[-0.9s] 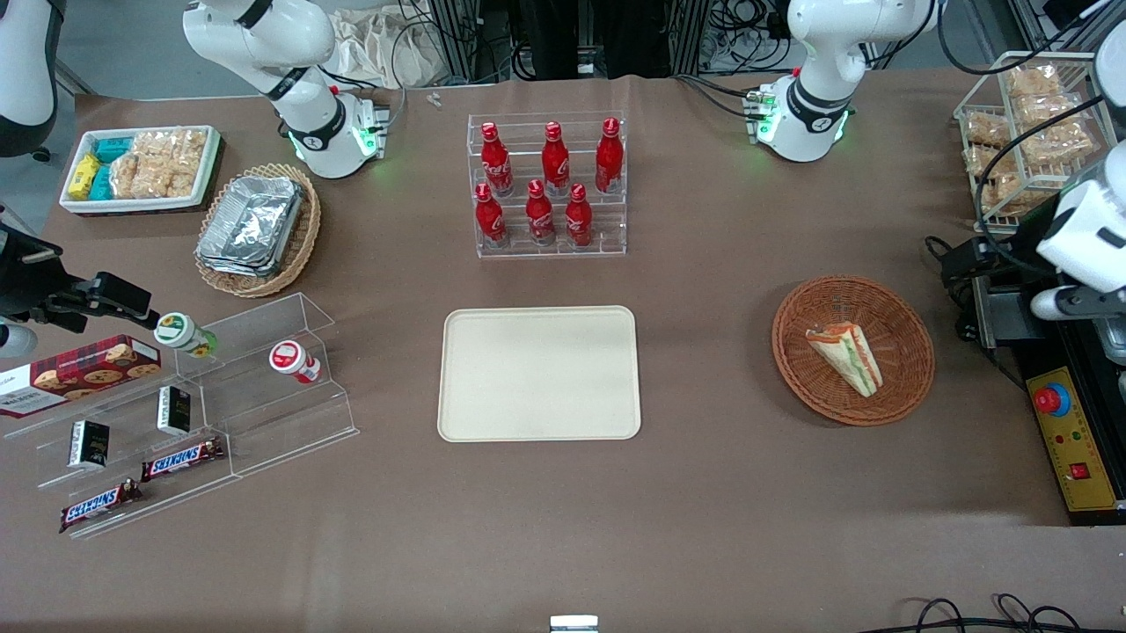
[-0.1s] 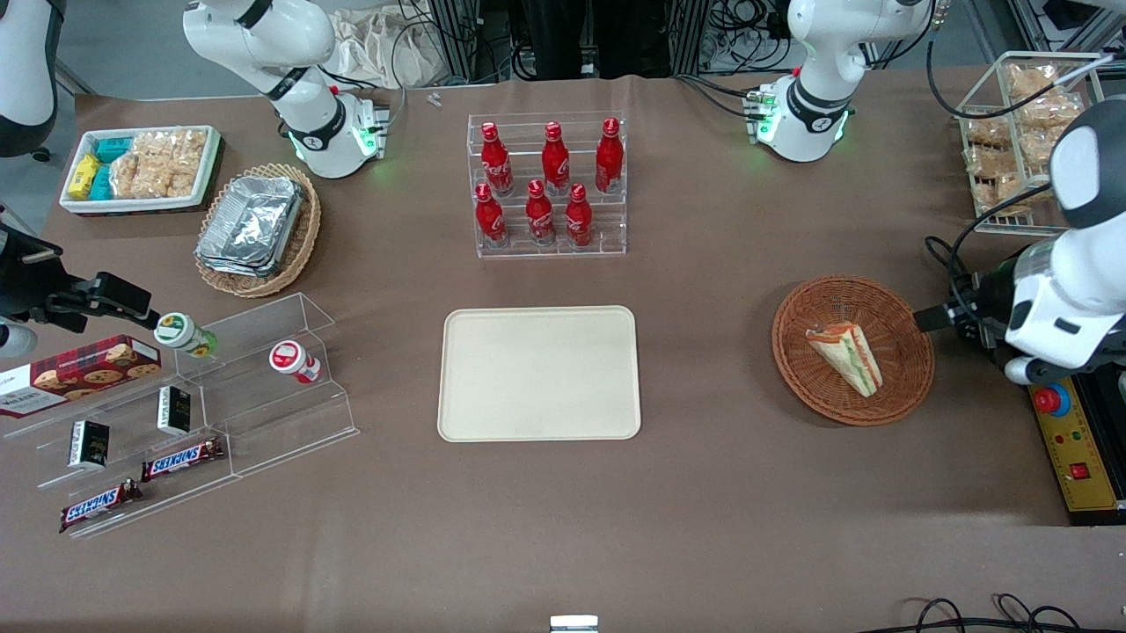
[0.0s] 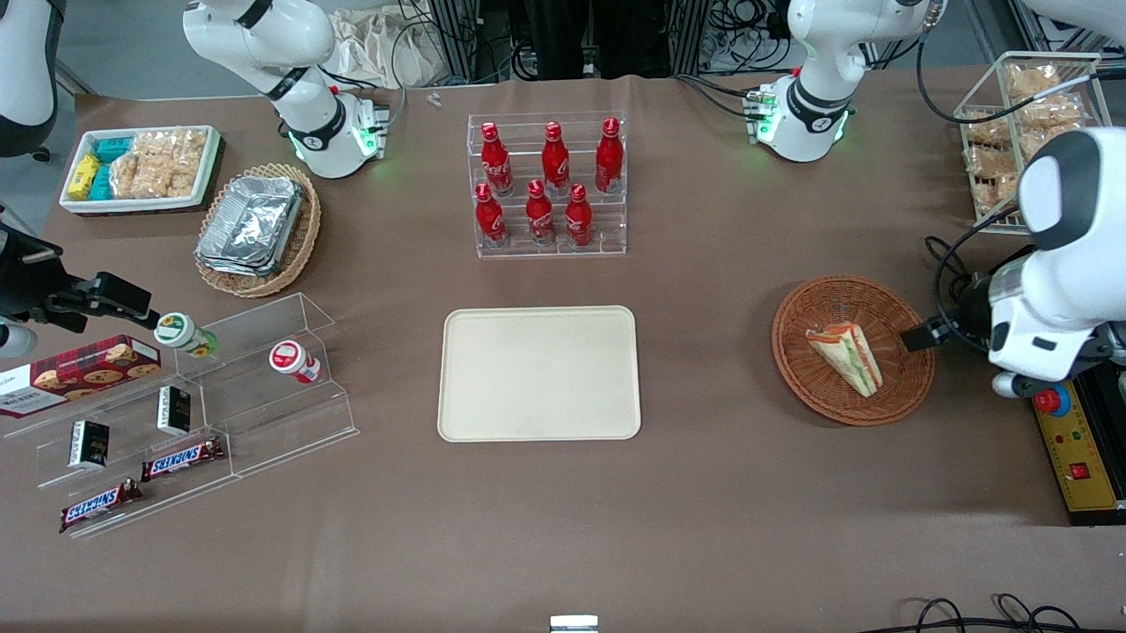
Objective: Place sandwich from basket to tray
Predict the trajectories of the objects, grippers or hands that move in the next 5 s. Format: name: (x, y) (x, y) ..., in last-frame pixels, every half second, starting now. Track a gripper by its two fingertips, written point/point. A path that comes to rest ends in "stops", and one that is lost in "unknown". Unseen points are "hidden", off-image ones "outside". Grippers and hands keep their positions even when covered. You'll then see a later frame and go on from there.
wrapped triangular sandwich: (846, 357) (846, 357) (846, 357) (846, 357) (866, 358) (872, 359) (737, 367) hidden hidden hidden (609, 373)
gripper: (906, 342)/(958, 316) (859, 360)/(897, 328) (842, 347)/(877, 316) (839, 358)/(867, 329) (852, 361)/(861, 349) (896, 354)/(902, 346) (733, 352)/(741, 348) (613, 363)/(622, 361) (605, 361)/(613, 360) (596, 365)/(626, 361) (644, 393)/(700, 380)

